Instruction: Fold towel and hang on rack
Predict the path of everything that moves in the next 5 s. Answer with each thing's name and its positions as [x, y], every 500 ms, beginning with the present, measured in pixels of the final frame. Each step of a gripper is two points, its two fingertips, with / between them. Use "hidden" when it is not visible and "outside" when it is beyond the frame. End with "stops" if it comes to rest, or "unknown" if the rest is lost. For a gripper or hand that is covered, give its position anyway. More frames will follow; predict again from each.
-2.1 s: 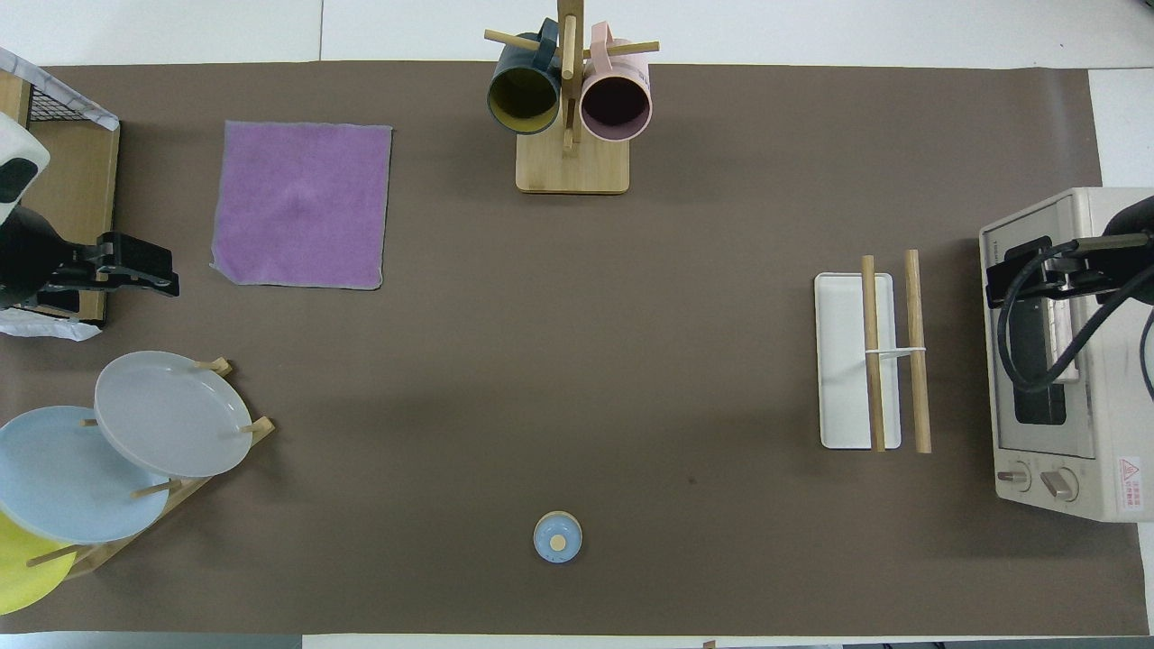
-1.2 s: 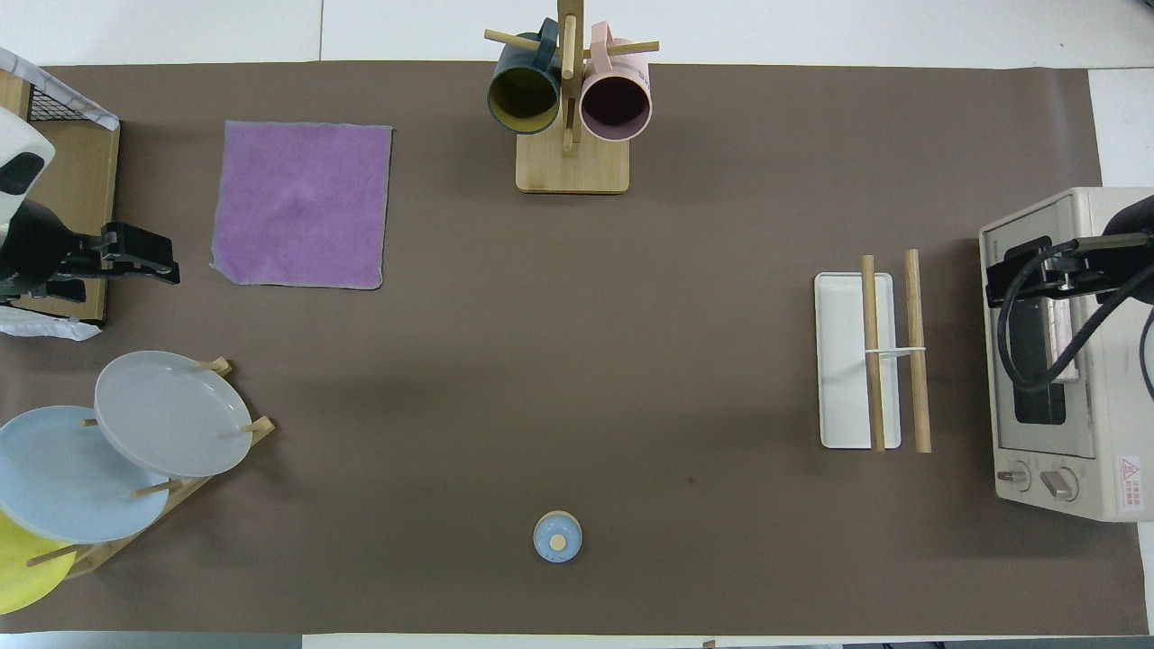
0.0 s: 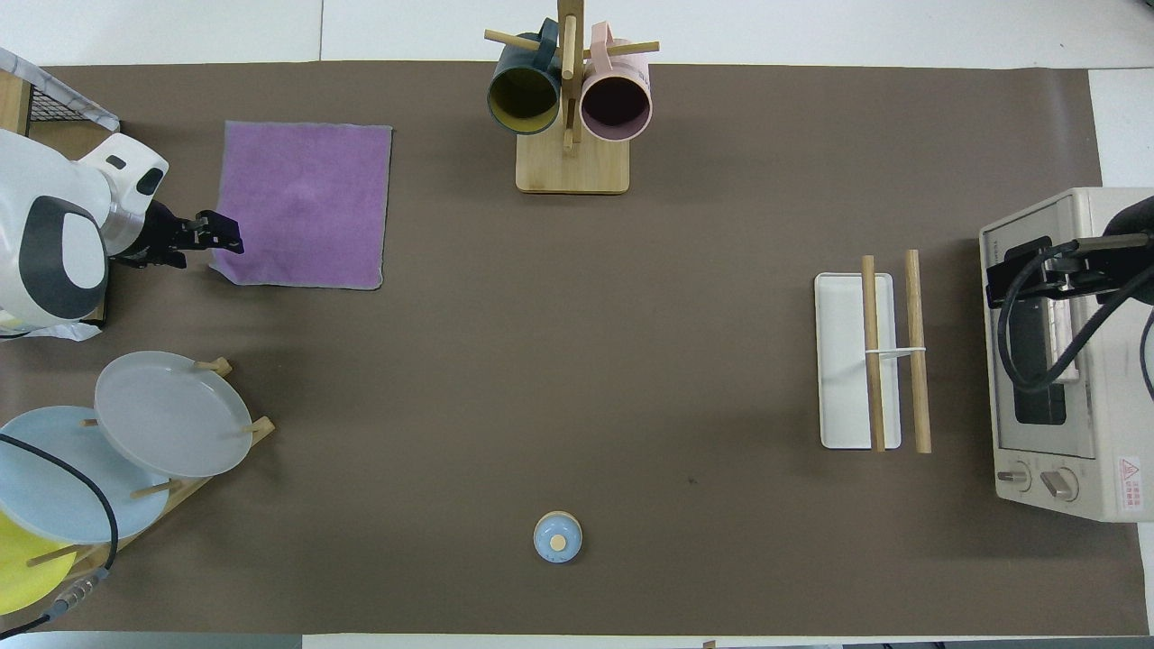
purple and grey towel: [303, 204] [303, 204] [303, 204] [302, 203] [313, 207] [343, 216] [353, 220] stops
robot's left gripper: [234, 244]/[179, 259] [227, 251]/[205, 257] [218, 256]/[217, 256] [206, 239]/[205, 239] [268, 245]/[267, 245] [363, 289]/[362, 288] [366, 288]/[360, 288] [324, 254]/[269, 256] [327, 253]/[275, 261] [336, 249]/[288, 256] [336, 250]/[300, 255]

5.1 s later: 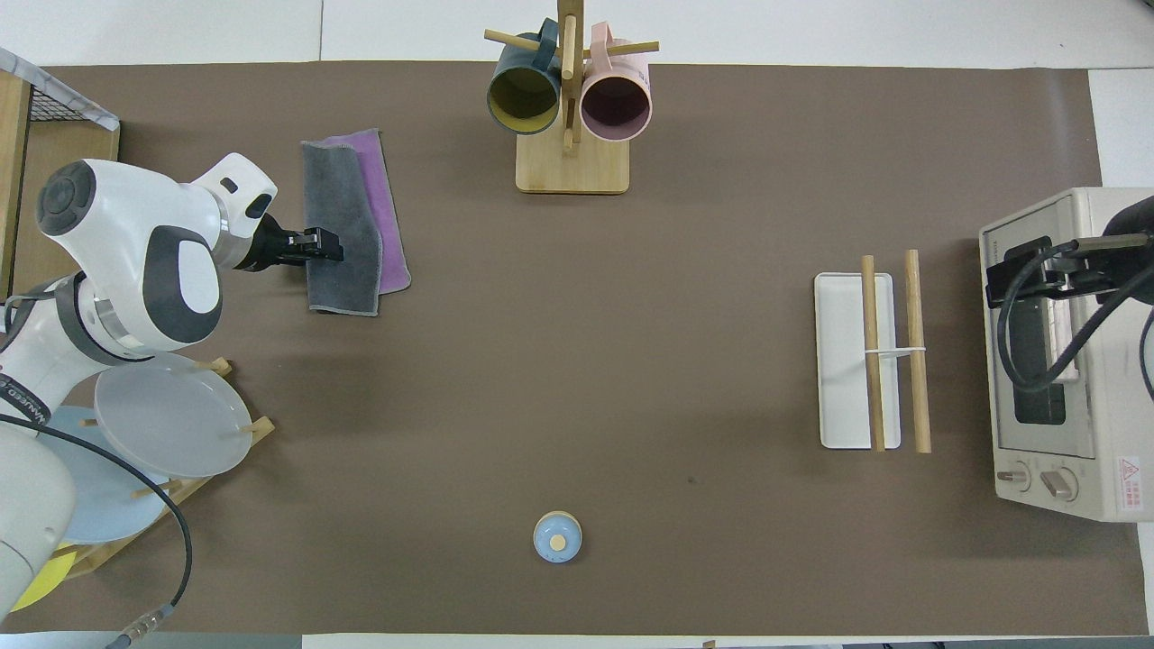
purple and grey towel: [353, 220] [353, 220] [343, 211] [360, 215] [408, 225] [448, 246] [480, 271] [498, 286] [497, 286] [494, 285] [526, 304]
robot's left gripper: [333, 251]/[304, 255] [321, 253]/[320, 254] [316, 222]/[315, 222] [326, 201]/[325, 202] [381, 189]/[381, 191] [423, 199]/[423, 200] [470, 239]/[471, 241] [480, 246]/[481, 248] [476, 242]/[477, 244] [476, 242]/[477, 244] [464, 226]/[486, 272]
robot's right gripper: [1099, 290]/[997, 294] [1099, 290]/[997, 294] [1079, 283]/[978, 292] [984, 301]/[901, 276] [814, 310]/[778, 226] [595, 301]/[588, 206] [540, 289]/[543, 194] [516, 300]/[516, 207] [513, 269]/[513, 224] [512, 242]/[512, 240] [520, 268]/[519, 266]

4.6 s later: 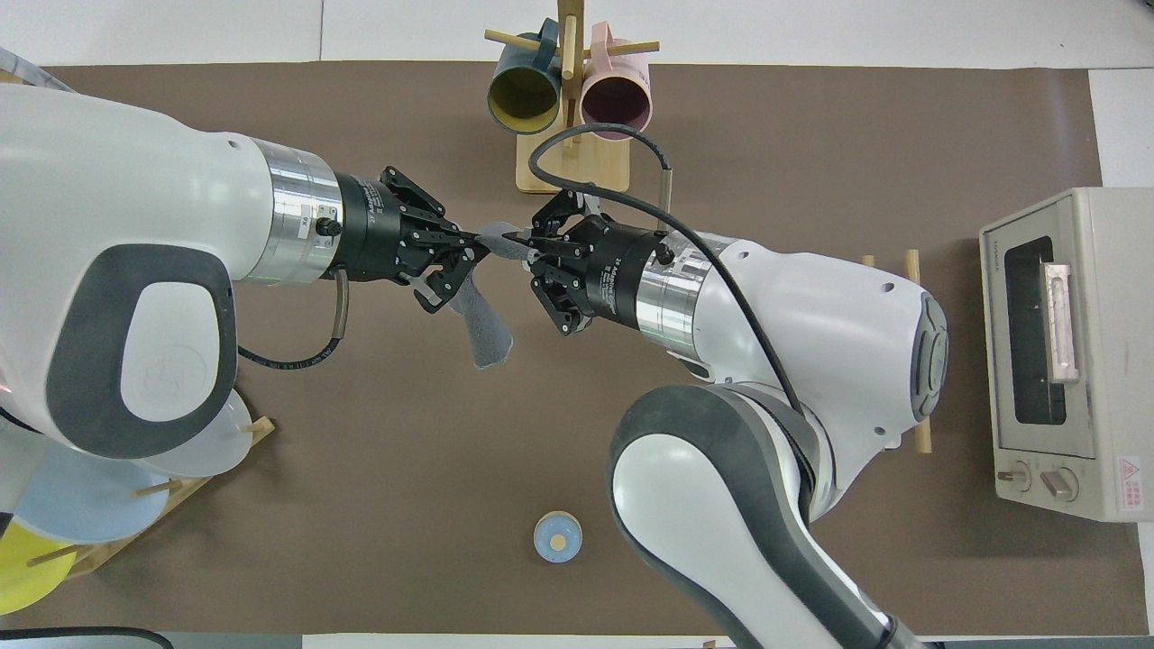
purple and grey towel: [494, 285] [539, 312] [671, 320] [795, 338] [846, 343] [883, 344] [902, 344] stops
robot's left gripper: [478, 243]/[478, 245] [450, 217]/[476, 283] [308, 193]/[300, 283] [186, 203]/[133, 269] [188, 256]/[100, 280] [215, 297]/[123, 310] [191, 285]/[96, 293] [186, 285]/[89, 294] [177, 284]/[81, 294] stops
robot's right gripper: [512, 243]/[512, 241] [554, 282]/[553, 280] [729, 301]/[728, 300] [857, 333]/[856, 333] [898, 340]/[897, 340] [971, 336]/[969, 336] [974, 337]/[972, 337] [984, 337]/[971, 339] [1004, 334]/[958, 342] [1055, 313]/[968, 329] [1102, 302]/[1006, 315]

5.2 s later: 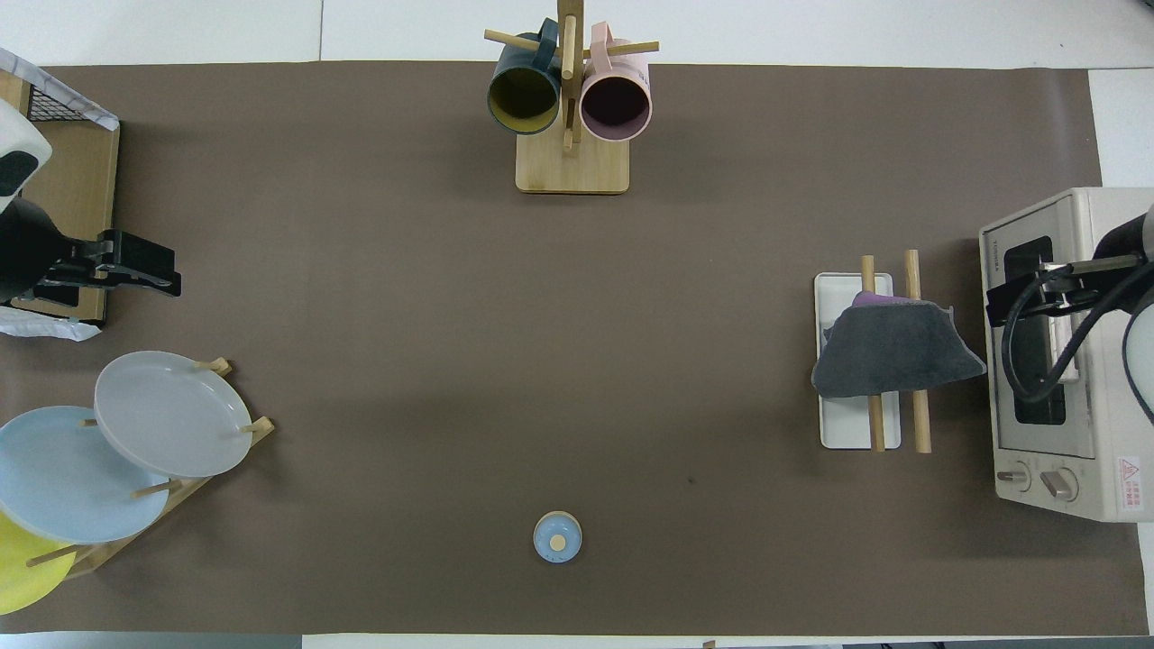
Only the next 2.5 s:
robot's right gripper: [1093, 303]/[998, 314] [1096, 290]/[999, 300] [1101, 289]/[1004, 296] [1106, 289]/[1009, 295] [1105, 291]/[1008, 291] [1122, 292]/[1025, 289]

